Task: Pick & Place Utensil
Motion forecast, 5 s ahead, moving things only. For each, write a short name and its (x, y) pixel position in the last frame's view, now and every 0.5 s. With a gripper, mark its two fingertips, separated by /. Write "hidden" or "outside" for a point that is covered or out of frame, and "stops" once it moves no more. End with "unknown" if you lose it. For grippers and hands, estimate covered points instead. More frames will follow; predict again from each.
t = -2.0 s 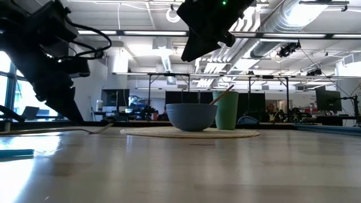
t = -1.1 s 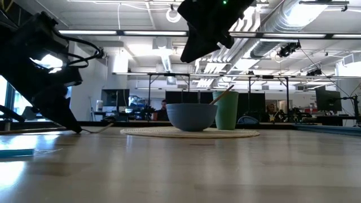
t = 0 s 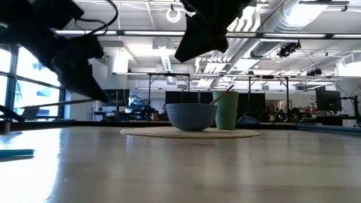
brown fork: (71, 102) (114, 87) (145, 82) (159, 94) (162, 85) (167, 89) (169, 92) (168, 97) (169, 104) stops
robot's left gripper: (108, 100)/(108, 99) (138, 80)/(139, 80) (168, 87)/(168, 87) (171, 97)/(171, 97) (175, 88)/(175, 87) (181, 86)/(181, 86) (184, 102)/(185, 102) (185, 106)/(185, 106) (186, 112)/(186, 112) (190, 110)/(190, 110) (189, 110)/(190, 110)
robot's right gripper: (177, 58)/(180, 60) (176, 57)/(179, 59) (174, 55)/(177, 57) (171, 52)/(174, 54) (162, 31)/(165, 35) (204, 2)/(205, 7) (231, 12)/(232, 18) (233, 14)/(233, 20) stops

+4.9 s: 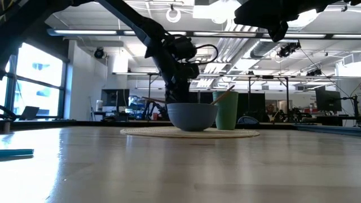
blue straw: (16, 153) (16, 153) (16, 153) (16, 153) (16, 153) (16, 153) (16, 152) (19, 151) (38, 109) (56, 68) (103, 54)
robot's left gripper: (189, 110)/(190, 110) (193, 108)/(194, 108) (192, 103)/(193, 102) (173, 56)/(173, 54) (94, 48)/(89, 44) (47, 81)/(34, 75) outside (11, 155)/outside (19, 157)/(18, 158) (90, 73)/(90, 73) outside
robot's right gripper: (234, 15)/(234, 20) (234, 15)/(234, 21) (234, 16)/(234, 21) (236, 17)/(235, 22) (236, 17)/(235, 23) (235, 20)/(234, 25) (227, 22)/(225, 29) (253, 1)/(248, 10) outside/(254, 6) (261, 2)/(255, 12) (253, 22)/(249, 28)

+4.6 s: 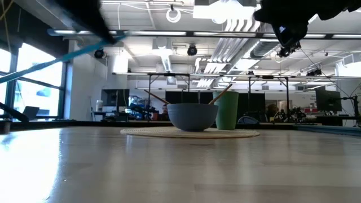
blue straw: (60, 59) (114, 53) (169, 47) (213, 41) (218, 44) (223, 72) (218, 83) (215, 89) stops
robot's left gripper: (111, 44)/(111, 44) outside outside (217, 5)/(217, 5) (219, 16)/(219, 16) (227, 42)/(227, 41) (214, 47)/(217, 43) (185, 33)/(187, 29) (164, 51)/(165, 47) (137, 78)/(138, 74) (121, 81)/(121, 78)
robot's right gripper: (260, 6)/(255, 15) (251, 26)/(247, 31) (250, 36)/(247, 41) (251, 32)/(247, 37) (251, 33)/(247, 38) (251, 34)/(247, 39) (251, 34)/(247, 39) (250, 35)/(246, 39) (248, 35)/(245, 39) (239, 40)/(235, 44) (238, 19)/(233, 24)

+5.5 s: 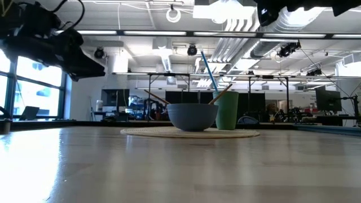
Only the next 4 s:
robot's left gripper: (106, 73)/(105, 68) (98, 69)/(96, 64) (98, 58)/(94, 52) (96, 54)/(91, 48) stops
robot's right gripper: outside outside/(255, 4) (283, 20)/(278, 24) (283, 40)/(279, 44) (283, 45)/(279, 48) stops

